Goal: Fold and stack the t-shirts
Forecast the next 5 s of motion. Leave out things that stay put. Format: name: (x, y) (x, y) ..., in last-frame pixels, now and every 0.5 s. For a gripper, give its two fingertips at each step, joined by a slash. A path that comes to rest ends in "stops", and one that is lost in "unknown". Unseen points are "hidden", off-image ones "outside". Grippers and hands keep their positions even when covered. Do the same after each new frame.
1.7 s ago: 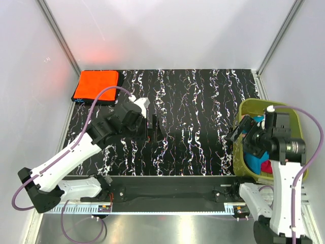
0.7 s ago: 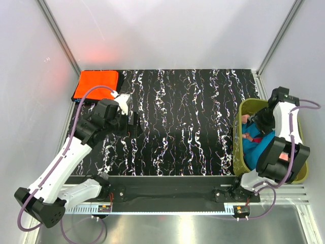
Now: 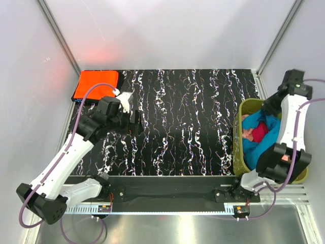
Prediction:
teal t-shirt: (262, 139) (234, 115) (207, 92) (183, 102) (175, 111) (172, 114) (172, 114) (166, 109) (155, 116) (152, 120) (151, 122)
robot's left gripper: (126, 126)/(143, 130) (122, 127)/(139, 128) (117, 132)/(134, 129) (106, 135)/(124, 130) (125, 127)/(142, 124) (137, 123)/(150, 119) (145, 121)/(150, 120) (137, 103)/(137, 103) (121, 110)/(121, 110) (125, 106)/(125, 106) (112, 102)/(112, 102)
robot's right gripper: (262, 113)/(262, 113) (290, 35)/(290, 35) (205, 3)/(205, 3) (169, 114)/(179, 119) (186, 112)/(195, 116) (180, 99)/(187, 102) (186, 104)/(187, 105) (194, 96)/(194, 96) (206, 89)/(206, 89) (198, 77)/(198, 77) (206, 99)/(206, 99)

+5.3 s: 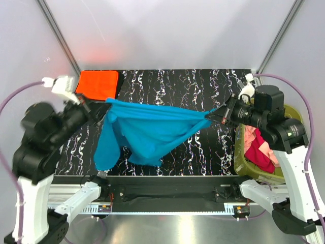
teal t-shirt: (147, 130) (164, 137) (174, 141) (174, 141) (174, 141) (174, 141) (172, 139) (172, 139) (173, 135) (175, 125) (173, 118)
robot's left gripper: (110, 101)/(110, 101) (154, 90)/(159, 89) (126, 115)/(140, 114) (136, 136)/(149, 137) (146, 136)/(146, 136) (141, 120)/(141, 120) (125, 67)/(137, 64) (136, 120)/(148, 122) (137, 140)/(147, 142) (131, 108)/(144, 108) (121, 128)/(136, 128)
robot's right gripper: (207, 116)/(207, 116) (211, 131)/(211, 131) (207, 129)/(220, 132) (201, 111)/(211, 114) (207, 120)/(216, 122) (206, 121)/(214, 123) (205, 122)/(213, 124) (205, 132)/(215, 135) (201, 140)/(211, 143) (193, 115)/(203, 117) (204, 129)/(214, 131)

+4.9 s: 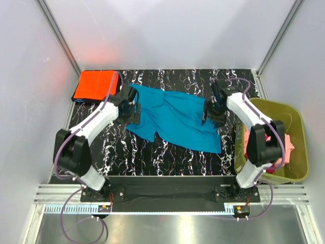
teal t-shirt: (173, 118) (173, 118) (172, 119) (169, 125) stops
robot's left gripper: (122, 123)/(136, 124) (127, 131)/(140, 130) (129, 132)/(130, 132) (138, 117)/(145, 117) (126, 135)/(134, 136) (133, 142)/(136, 142) (131, 139)/(136, 139) (128, 139)/(136, 139) (129, 140)/(134, 139) (130, 139)/(134, 139) (131, 139)/(131, 139)
robot's right gripper: (203, 125)/(214, 128) (206, 138)/(216, 141) (207, 138)/(217, 141) (206, 142)/(216, 145) (205, 139)/(215, 142) stops

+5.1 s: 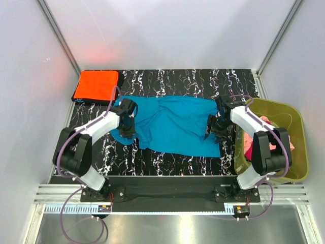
robot's left gripper: (131, 138)/(131, 138) (134, 122)/(134, 122) (147, 110)/(154, 110) (140, 120)/(145, 120) (138, 113)/(143, 113) (141, 114)/(146, 114) (144, 115)/(145, 115) (138, 116)/(138, 116) (127, 124)/(127, 124) (119, 139)/(119, 139) (119, 138)/(119, 138)
robot's right gripper: (205, 139)/(215, 143) (204, 139)/(214, 143) (204, 140)/(214, 144) (203, 140)/(213, 144) (203, 140)/(213, 143) (203, 140)/(213, 144) (203, 140)/(213, 144) (208, 146)/(215, 148) (212, 150)/(214, 150) (193, 133)/(197, 134) (203, 148)/(207, 149)

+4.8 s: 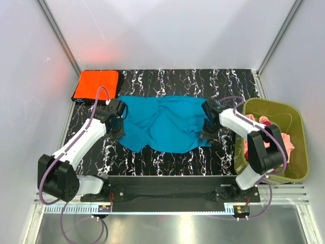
teal t-shirt: (165, 123) (165, 123) (165, 123) (162, 119) (156, 100) (141, 91) (140, 89) (142, 82) (145, 74) (142, 76) (144, 108)
robot's left gripper: (119, 138)/(119, 138) (119, 138)/(119, 138) (119, 138)/(119, 138) (114, 131)/(114, 131) (90, 92)/(90, 92) (45, 61)/(45, 61) (24, 50)/(24, 50) (15, 54)/(15, 54) (72, 19)/(72, 19) (30, 53)/(30, 53) outside
robot's right gripper: (202, 143)/(206, 144) (207, 144)/(212, 147) (207, 144)/(211, 146) (211, 133)/(211, 133) (221, 74)/(221, 74) (238, 46)/(238, 46) (256, 42)/(256, 42) (273, 37)/(273, 37) (235, 22)/(235, 22) (258, 31)/(258, 31) (276, 52)/(276, 52)

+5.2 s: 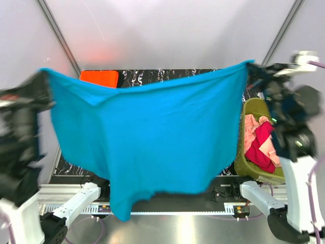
teal t-shirt: (149, 133) (166, 150) (165, 137) (166, 135) (166, 139) (168, 141) stops
olive green bin: (271, 141) (271, 141) (274, 141) (276, 141) stops
robot's left gripper: (46, 67)/(46, 67) (120, 94)/(120, 94) (123, 88)/(123, 88) (122, 88)/(122, 88) (125, 107)/(125, 107) (126, 121)/(126, 121) (124, 122)/(124, 122) (123, 126)/(123, 126) (123, 119)/(123, 119) (124, 129)/(124, 129) (122, 131)/(122, 131)
robot's right gripper: (248, 62)/(248, 62) (210, 95)/(210, 95) (206, 81)/(206, 81) (210, 85)/(210, 85) (213, 92)/(213, 92) (219, 98)/(219, 98) (220, 98)/(220, 98) (220, 102)/(220, 102) stops

